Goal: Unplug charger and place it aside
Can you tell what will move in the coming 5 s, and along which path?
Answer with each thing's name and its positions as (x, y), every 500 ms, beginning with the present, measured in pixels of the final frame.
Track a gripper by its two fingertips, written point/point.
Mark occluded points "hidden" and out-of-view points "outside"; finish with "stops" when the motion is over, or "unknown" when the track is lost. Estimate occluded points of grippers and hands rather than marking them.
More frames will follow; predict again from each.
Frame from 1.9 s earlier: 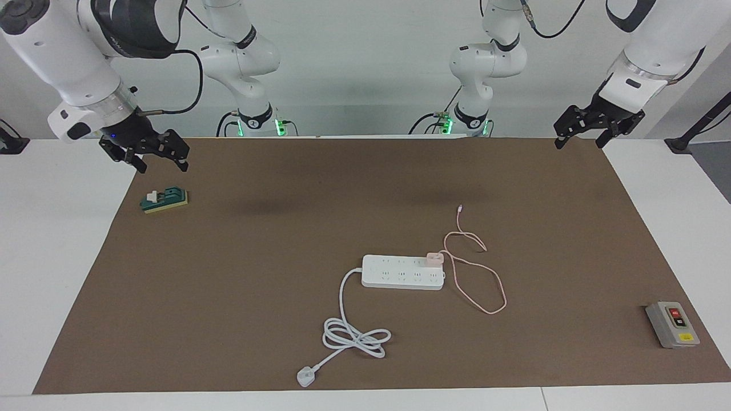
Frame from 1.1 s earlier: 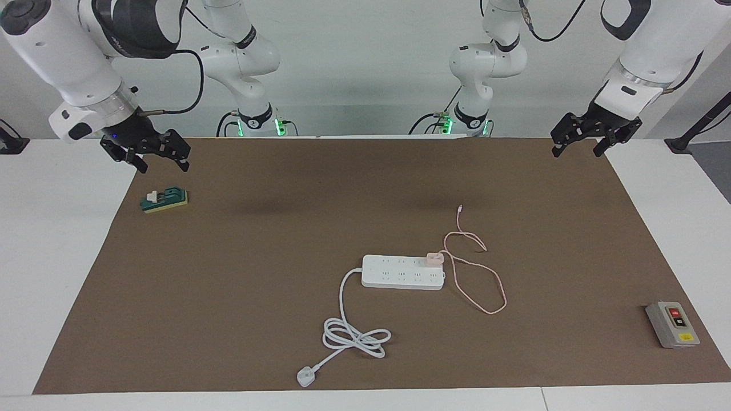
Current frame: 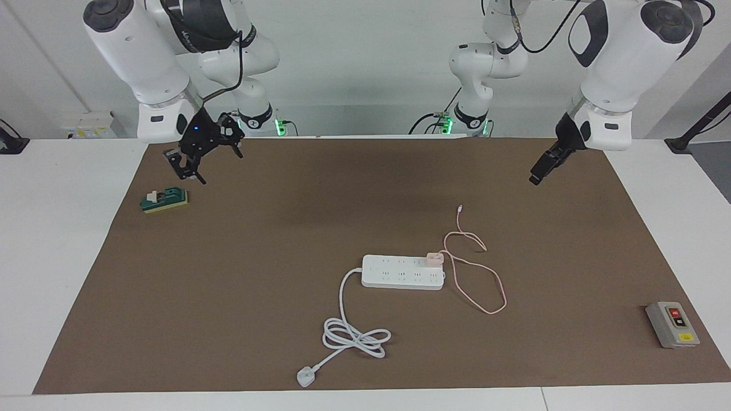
pink charger with cable: (434, 259) (434, 259) (434, 259) (434, 259) (434, 259) (434, 259) (434, 259) (434, 259) (434, 259) (435, 257) (446, 244)
robot's left gripper: (536, 182)/(558, 162) (533, 206)/(536, 176) (503, 243)/(495, 211) (459, 276)/(452, 244) (444, 279)/(439, 248) (440, 280)/(436, 249) (434, 275)/(431, 250) (431, 267)/(430, 250) (431, 266)/(430, 255) (430, 266)/(431, 255) (444, 238)/(446, 227)
robot's right gripper: (206, 180)/(239, 157) (264, 207)/(282, 177) (322, 229)/(325, 199) (339, 255)/(341, 226) (359, 267)/(361, 238) (376, 275)/(375, 246) (381, 280)/(378, 251) (379, 283)/(376, 255) (377, 285)/(374, 257) (381, 285)/(378, 257) (384, 284)/(380, 258)

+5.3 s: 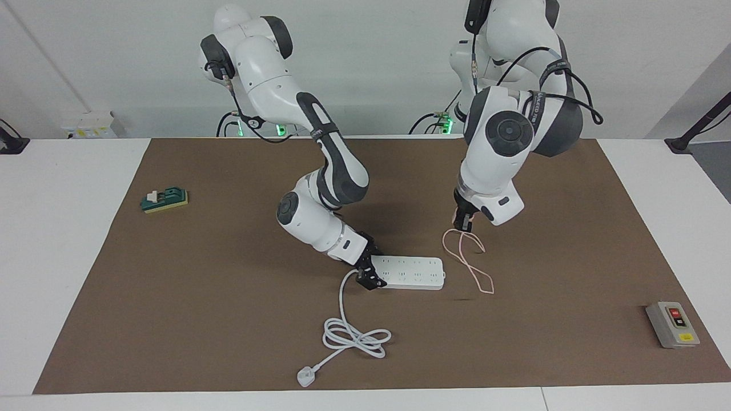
pink charger with cable: (461, 225) (516, 185) (572, 150) (590, 136) (590, 137) (594, 143) (588, 150) (581, 162) (574, 174) (562, 187) (550, 196)
robot's left gripper: (458, 224)/(460, 213) (512, 186)/(516, 176) (559, 149)/(569, 143) (579, 133)/(591, 130) (580, 132)/(592, 132) (584, 137)/(595, 139) (578, 144)/(587, 148) (573, 155)/(580, 160) (566, 167)/(572, 173) (556, 180)/(561, 186) (543, 192)/(547, 198)
robot's right gripper: (383, 284)/(380, 258) (383, 286)/(380, 258) (383, 284)/(381, 256) (358, 297)/(361, 267) (335, 295)/(340, 263) (311, 274)/(317, 242) (275, 248)/(283, 216) (215, 220)/(237, 188) (191, 197)/(226, 175) (181, 181)/(221, 168) (174, 172)/(213, 166)

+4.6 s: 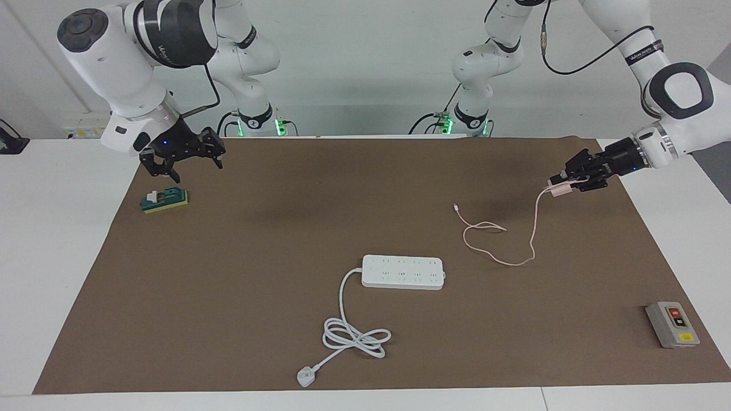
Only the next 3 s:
pink charger with cable: (560, 190) (548, 197) (539, 204) (523, 212) stops
robot's left gripper: (554, 182)/(558, 188) (542, 192)/(546, 198) (533, 200)/(537, 206) (530, 198)/(540, 214) (554, 186)/(567, 203) (585, 155)/(604, 162) (577, 133)/(608, 126)
robot's right gripper: (180, 179)/(219, 166) (170, 171)/(210, 166) (157, 172)/(197, 168) (152, 170)/(193, 165) (171, 175)/(212, 170) (152, 174)/(192, 171) (153, 175)/(194, 173)

